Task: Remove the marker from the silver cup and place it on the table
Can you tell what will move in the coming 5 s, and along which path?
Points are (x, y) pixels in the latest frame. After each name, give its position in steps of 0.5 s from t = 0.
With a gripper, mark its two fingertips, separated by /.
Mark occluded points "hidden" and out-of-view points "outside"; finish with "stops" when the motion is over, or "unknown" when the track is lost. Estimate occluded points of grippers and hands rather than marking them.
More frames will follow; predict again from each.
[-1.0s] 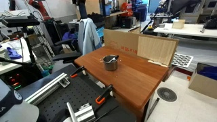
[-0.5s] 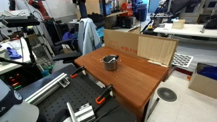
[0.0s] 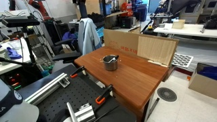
black and white marker: (112, 61) (112, 61) (112, 61) (112, 61) (112, 61) (112, 61) (112, 61) (112, 61) (112, 61) (112, 60) (111, 51)
gripper: (107, 15)/(86, 18) (107, 15)/(86, 18) (107, 15)/(86, 18) (103, 32)/(87, 29) (105, 49)/(94, 43) (111, 55)/(103, 48) (115, 58)/(109, 51) (117, 59)/(112, 53) (118, 59)/(116, 56) (117, 58)/(116, 56) (117, 48)/(116, 47)

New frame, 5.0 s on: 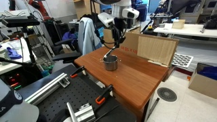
black and white marker: (111, 51) (112, 37) (119, 40) (127, 47) (131, 53) (135, 59) (138, 64) stops
gripper: (117, 48)/(116, 47) (119, 32)/(118, 30) (128, 39)/(127, 37) (135, 46)/(135, 44) (140, 57)/(141, 56) (143, 64)/(143, 63) (146, 67)/(146, 65) (147, 67)/(147, 62) (148, 65)/(147, 58) (149, 54)/(144, 46) (140, 41)/(135, 33)

